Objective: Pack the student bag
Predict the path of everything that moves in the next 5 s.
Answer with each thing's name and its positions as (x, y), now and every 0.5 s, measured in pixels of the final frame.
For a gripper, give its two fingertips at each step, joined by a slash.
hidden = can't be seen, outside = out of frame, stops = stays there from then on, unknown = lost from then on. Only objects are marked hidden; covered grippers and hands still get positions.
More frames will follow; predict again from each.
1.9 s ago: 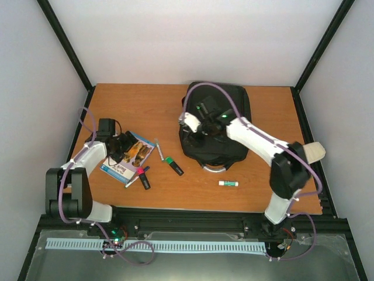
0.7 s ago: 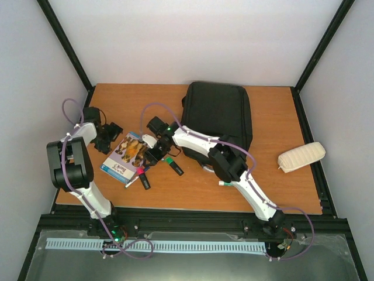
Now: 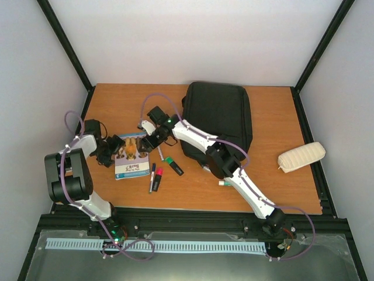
robot's left gripper: (115, 161)/(125, 145) (112, 157)/(120, 148) (120, 168)/(125, 163) (122, 169)/(125, 163) (125, 166)/(128, 160) (124, 167)/(128, 161) (117, 173)/(123, 164) (116, 171)/(121, 164) stops
robot's right gripper: (140, 151)/(148, 144) (146, 148)/(153, 142) (142, 153)/(151, 147) (139, 158)/(149, 153) (131, 154)/(139, 156) (136, 156)/(146, 154) (140, 158)/(152, 155) (136, 154)/(146, 156) (133, 149)/(140, 152) (139, 155)/(144, 156) (129, 155)/(132, 156)

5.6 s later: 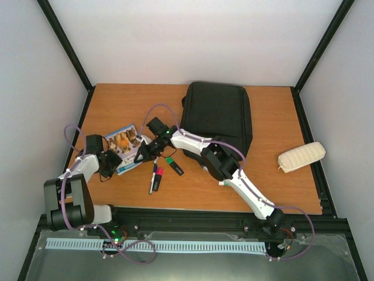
dog picture book: (126, 149) (138, 123) (192, 93) (249, 99) (257, 107) (262, 111) (264, 111) (267, 111) (268, 108) (247, 116) (232, 109)
black backpack: (216, 125) (216, 125) (216, 125) (216, 125) (216, 125) (216, 125) (216, 125) (215, 124) (213, 122) (205, 121) (192, 121)
robot's left gripper: (116, 170)/(122, 163) (116, 170)/(125, 157) (123, 142)/(132, 134) (166, 126)/(177, 128) (194, 146)/(202, 156) (206, 149)/(212, 161) (206, 150)/(209, 157) (208, 146)/(208, 146) (204, 130)/(204, 130) (191, 130)/(191, 130) (188, 134)/(188, 134)
robot's right gripper: (134, 163)/(137, 163) (143, 143)/(144, 143) (206, 108)/(206, 108) (251, 136)/(251, 136) (258, 138)/(259, 138) (259, 137)/(259, 137) (261, 137)/(261, 137) (264, 136)/(264, 136) (264, 134)/(264, 134) (248, 139)/(249, 139) (235, 125)/(235, 125)

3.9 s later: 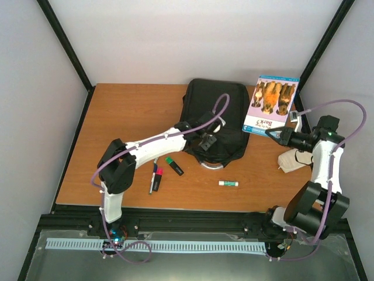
dog picture book: (271, 107) (249, 117) (232, 108) (229, 116) (223, 127) (215, 141) (211, 146) (205, 142) (202, 139) (204, 141) (206, 144)
black backpack: (214, 122) (207, 121) (192, 122) (194, 118) (195, 114) (196, 113) (197, 113) (197, 114) (197, 114) (197, 116) (197, 119)
robot's left gripper: (206, 134)/(206, 134) (192, 129)/(192, 129) (187, 134)/(187, 134) (193, 127)/(193, 127) (195, 117)/(195, 117) (197, 105)/(197, 105) (198, 104)/(198, 104) (198, 108)/(198, 108) (198, 111)/(198, 111) (198, 113)/(198, 113) (196, 115)/(196, 115)
robot's right gripper: (267, 131)/(267, 132) (251, 139)/(251, 139) (234, 128)/(234, 128) (238, 134)/(238, 134) (231, 153)/(231, 153) (223, 164)/(224, 164) (219, 164)/(219, 164) (213, 154)/(213, 154) (210, 151)/(211, 153) (211, 152)/(213, 160) (213, 155)/(221, 160)

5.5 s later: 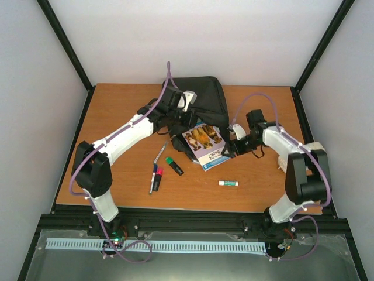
dog picture book: (207, 145) (207, 146) (207, 145) (206, 143) hidden hidden hidden (199, 121) (199, 120) stops
robot's right gripper: (222, 154)/(234, 151) (230, 165)/(233, 152) (220, 171)/(218, 155) (214, 165)/(212, 151) (203, 146)/(204, 137) (200, 135)/(201, 129) (197, 138)/(200, 127) (207, 152)/(213, 138) (230, 155)/(240, 143) (288, 155)/(309, 155) (296, 151)/(315, 157)

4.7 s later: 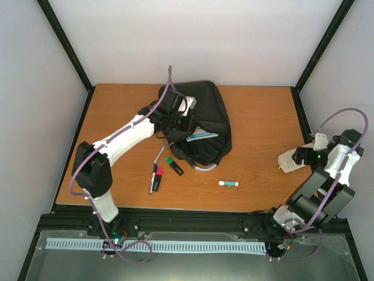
cream pencil case: (302, 157) (297, 155) (279, 150) (260, 146) (259, 146) (258, 144) (254, 135) (239, 135) (217, 152) (202, 164) (198, 158)
robot's left gripper: (193, 124)/(193, 124) (194, 124)/(194, 124) (194, 124)/(194, 124) (194, 124)/(194, 124) (194, 124)/(194, 124) (194, 124)/(194, 124) (194, 124)/(194, 124) (194, 124)/(194, 124) (189, 120)/(189, 120) (187, 117)/(187, 117) (187, 117)/(187, 117)
robot's right gripper: (293, 157)/(314, 160) (293, 152)/(310, 159) (261, 152)/(274, 149) (257, 144)/(272, 137) (255, 153)/(272, 153) (251, 153)/(262, 154) (258, 140)/(263, 140) (238, 146)/(240, 145) (223, 160)/(224, 158) (208, 176)/(209, 175) (201, 172)/(201, 171)

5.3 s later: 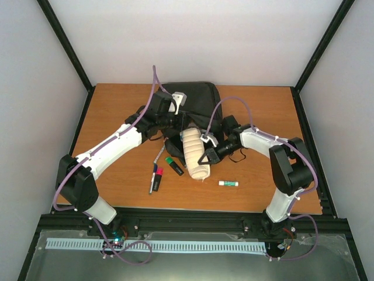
cream pencil case: (196, 153) (198, 147) (199, 146) (199, 146) (196, 140) (194, 133) (193, 126) (193, 122) hidden hidden hidden
robot's left gripper: (187, 117)/(187, 117) (188, 116)/(188, 116) (188, 117)/(188, 117) (188, 117)/(188, 117) (189, 117)/(189, 117) (190, 118)/(190, 118) (190, 118)/(190, 118) (190, 118)/(190, 118) (193, 118)/(193, 118) (188, 136)/(206, 143) (147, 126)/(167, 122)
robot's right gripper: (199, 163)/(200, 162) (199, 154)/(206, 149) (214, 164)/(220, 154) (210, 177)/(210, 175) (206, 164)/(206, 164) (201, 150)/(201, 148) (200, 137)/(200, 135) (203, 148)/(205, 142) (226, 145)/(232, 137) (237, 144)/(246, 136) (234, 146)/(244, 138)

